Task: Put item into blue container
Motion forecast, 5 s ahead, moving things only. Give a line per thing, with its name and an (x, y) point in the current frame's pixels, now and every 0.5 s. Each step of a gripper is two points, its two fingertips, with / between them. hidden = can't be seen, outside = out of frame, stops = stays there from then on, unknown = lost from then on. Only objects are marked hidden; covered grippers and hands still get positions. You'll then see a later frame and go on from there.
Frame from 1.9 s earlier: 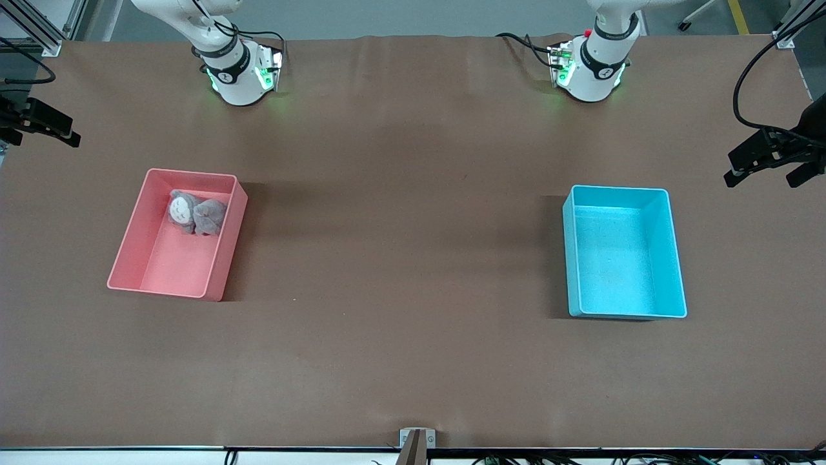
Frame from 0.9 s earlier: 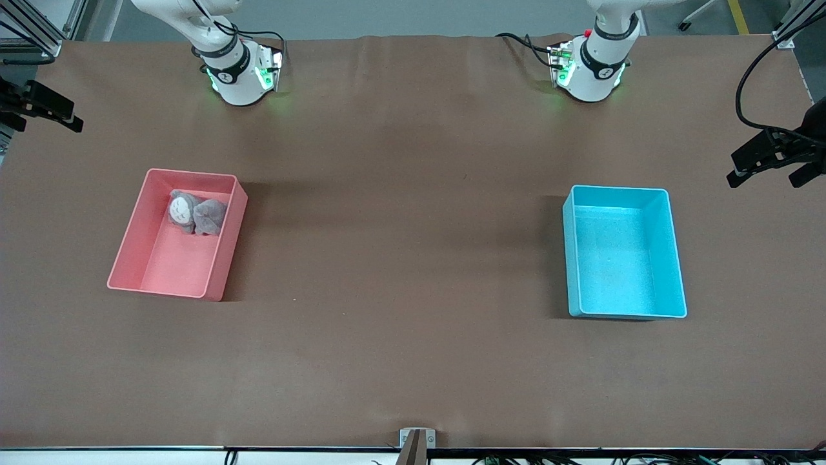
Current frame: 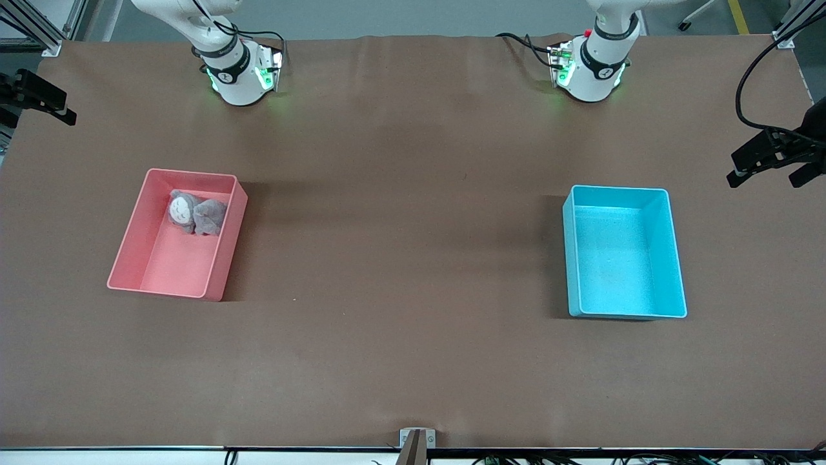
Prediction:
grey plush toy with white belly: (185, 211) (185, 211) (185, 211) (185, 211) (185, 211) (185, 211) (185, 211) (185, 211) (183, 211) (174, 212) (164, 213)
robot's right gripper: (19, 123)/(74, 120) (13, 121)/(69, 119) (26, 133)/(79, 132) (58, 189)/(104, 190) (80, 211)/(123, 213) (137, 221)/(171, 223) (150, 210)/(182, 213) (164, 207)/(195, 211) (173, 205)/(203, 208) (180, 202)/(199, 205) (169, 208)/(179, 209)

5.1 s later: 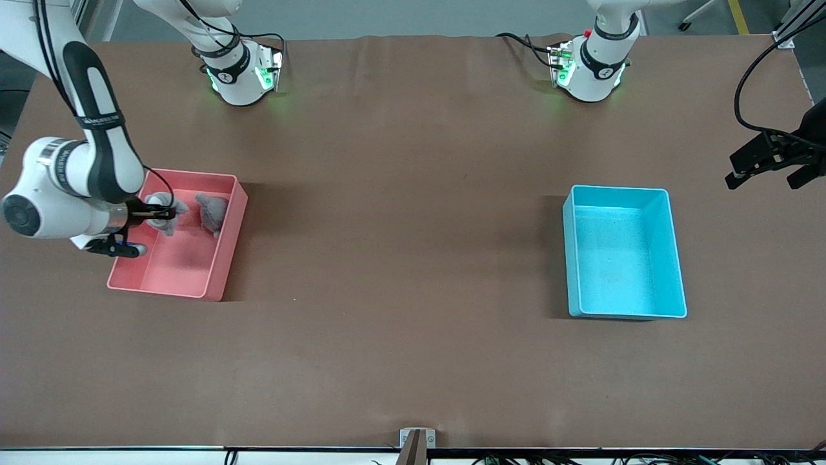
grey plush toy with white belly: (163, 213) (201, 216) (246, 220) (313, 229) (377, 237) (407, 246) (415, 252) (418, 260) stops
robot's left gripper: (730, 185)/(788, 185) (730, 186)/(787, 185) (727, 188)/(783, 188) (699, 217)/(750, 217) (691, 218)/(742, 219) (671, 224)/(720, 226) (616, 218)/(663, 223) (534, 214)/(579, 218) (486, 233)/(530, 237) (470, 245)/(512, 247) (441, 253)/(479, 256)
robot's right gripper: (163, 209)/(173, 210) (160, 212)/(172, 215) (241, 213)/(251, 219) (314, 222)/(323, 229) (379, 231)/(385, 237) (410, 242)/(415, 249) (411, 239)/(426, 259) (365, 243)/(392, 266) (270, 231)/(304, 250) (190, 215)/(225, 222) (171, 221)/(203, 220)

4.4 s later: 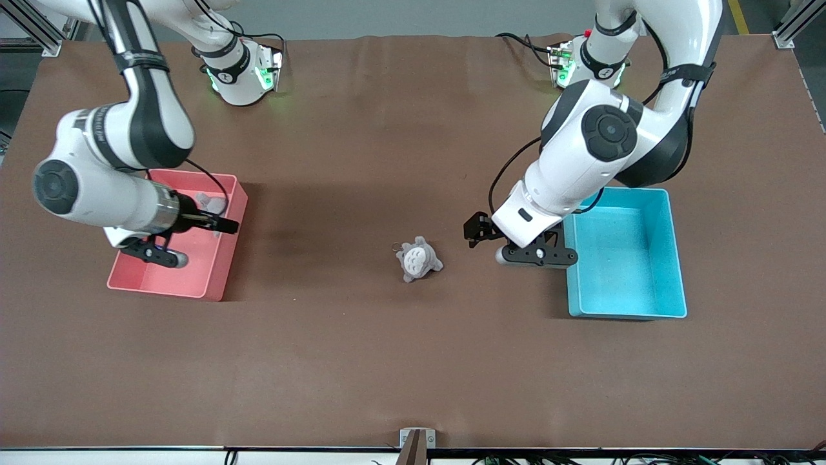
grey plush toy with white belly: (418, 260) (418, 260) (417, 260) (417, 260) (417, 260) (416, 259) (410, 259) (420, 256) (484, 236) (575, 220) (632, 229)
plain grey plush toy: (212, 213) (212, 213) (212, 213) (212, 211) (211, 209) (208, 207) (201, 210) (187, 212) (225, 215) (342, 224) (408, 226)
robot's left gripper: (471, 244)/(514, 247) (446, 248)/(485, 252) (421, 267)/(456, 269) (412, 261)/(445, 263) (408, 258)/(440, 260) (407, 257)/(429, 258) (409, 254)/(416, 255) (410, 256)/(414, 256) (490, 224)/(496, 225) (584, 206)/(589, 208) (645, 223)/(650, 224)
robot's right gripper: (201, 217)/(236, 227) (174, 219)/(207, 220) (184, 221)/(213, 218) (194, 217)/(220, 214) (201, 211)/(226, 209) (209, 209)/(222, 208) (210, 213)/(215, 212) (196, 215)/(197, 215) (239, 214)/(240, 214) (349, 228)/(349, 228) (409, 232)/(410, 232)

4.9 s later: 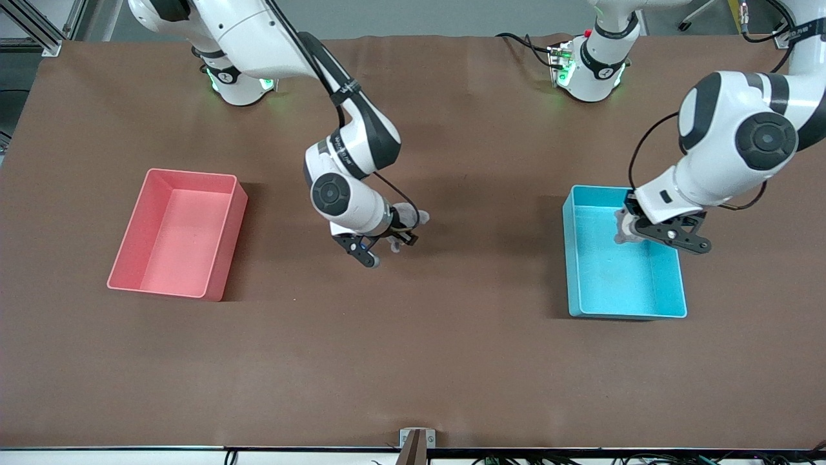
grey plush toy with white belly: (632, 226) (633, 238) stops
robot's left gripper: (638, 220)/(643, 222) (638, 234)/(643, 236) (642, 243)/(646, 244) (632, 243)/(642, 246) (623, 228)/(662, 237) (549, 204)/(593, 205) (464, 203)/(504, 196) (397, 200)/(433, 191) (382, 217)/(415, 206) (373, 228)/(405, 217) (385, 242)/(416, 231)
robot's right gripper: (403, 230)/(404, 231) (415, 235)/(416, 236) (407, 238)/(414, 244) (391, 238)/(416, 256) (342, 246)/(375, 262) (209, 253)/(250, 257) (91, 238)/(135, 240) (56, 229)/(102, 232) (73, 227)/(117, 229) (82, 229)/(129, 230) (64, 217)/(111, 220)

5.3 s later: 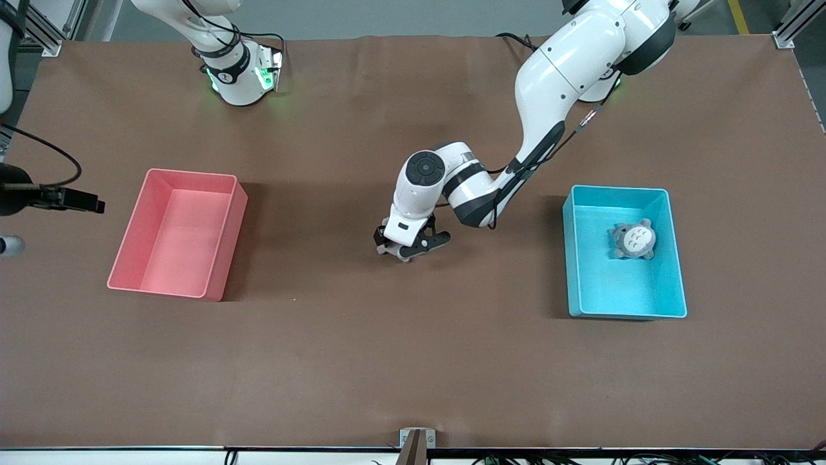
plain grey plush toy: (398, 239) (395, 237) (395, 234) (400, 234) (463, 215) (561, 224) (619, 239) (613, 250) (612, 258) (614, 264) (614, 266)
robot's left gripper: (385, 244)/(415, 233) (379, 238)/(409, 228) (384, 233)/(398, 229) (392, 234)/(400, 231) (453, 211)/(464, 209) (562, 214)/(574, 213) (623, 233)/(634, 234) (608, 243)/(618, 244) (605, 252)/(618, 252) (630, 241)/(671, 241) (675, 196)/(727, 192)
robot's right gripper: (54, 205)/(102, 208) (29, 164)/(80, 168) (24, 134)/(77, 136) (23, 138)/(75, 141) (14, 129)/(69, 131) (5, 123)/(62, 121) stops

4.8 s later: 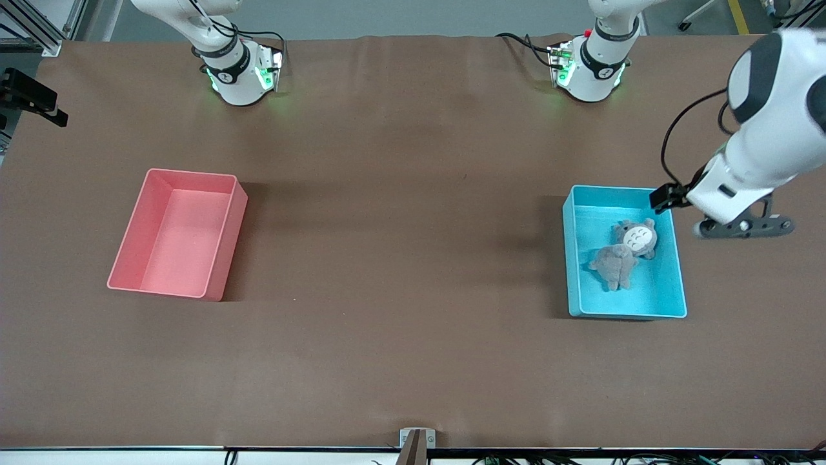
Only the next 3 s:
robot's left gripper: (658, 211)/(708, 208) (719, 169)/(778, 165) (749, 170)/(807, 164) (748, 180)/(801, 175) (747, 178)/(801, 175) (763, 170)/(818, 166) (760, 170)/(815, 166)

